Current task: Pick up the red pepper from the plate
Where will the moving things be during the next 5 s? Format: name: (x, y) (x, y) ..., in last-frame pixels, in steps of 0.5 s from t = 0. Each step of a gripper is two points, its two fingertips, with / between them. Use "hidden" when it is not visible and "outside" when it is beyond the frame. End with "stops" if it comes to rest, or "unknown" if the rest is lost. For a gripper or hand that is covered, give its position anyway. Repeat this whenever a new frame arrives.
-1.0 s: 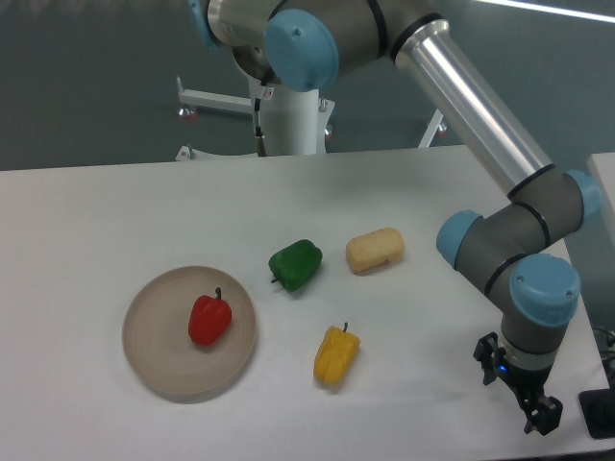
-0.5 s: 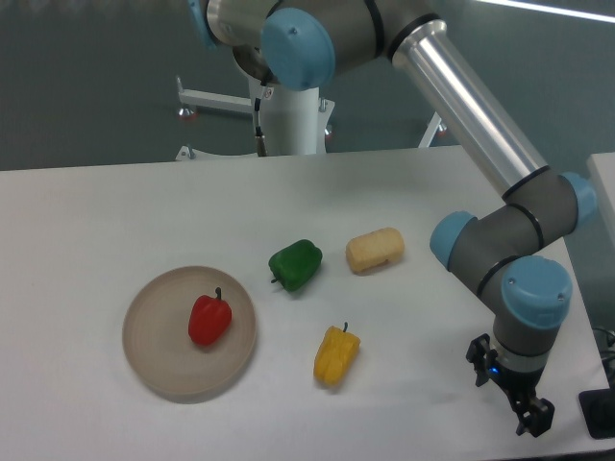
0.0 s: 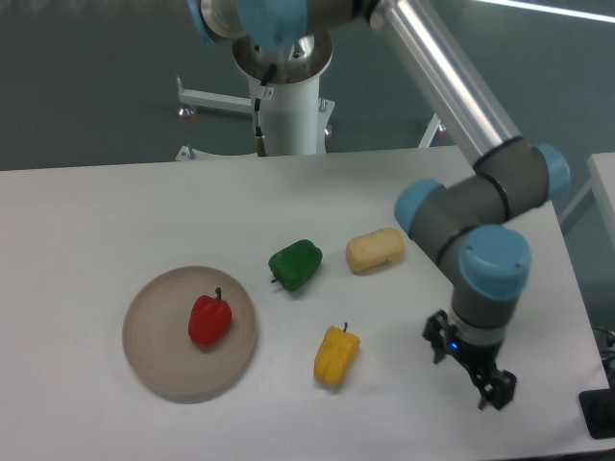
red pepper: (209, 320) (209, 320) (209, 320) (209, 320) (209, 320) (209, 320) (209, 320) (208, 320) (208, 319) (209, 318) (254, 304)
gripper: (492, 412)/(451, 369) (400, 326)/(351, 296) (305, 304)/(250, 287) (271, 304)/(219, 288) (250, 311)/(199, 296) (242, 322)/(192, 307) (237, 324)/(189, 308) (237, 324)/(190, 308) (227, 325)/(194, 313) (222, 325)/(199, 317) (262, 306)/(240, 295)

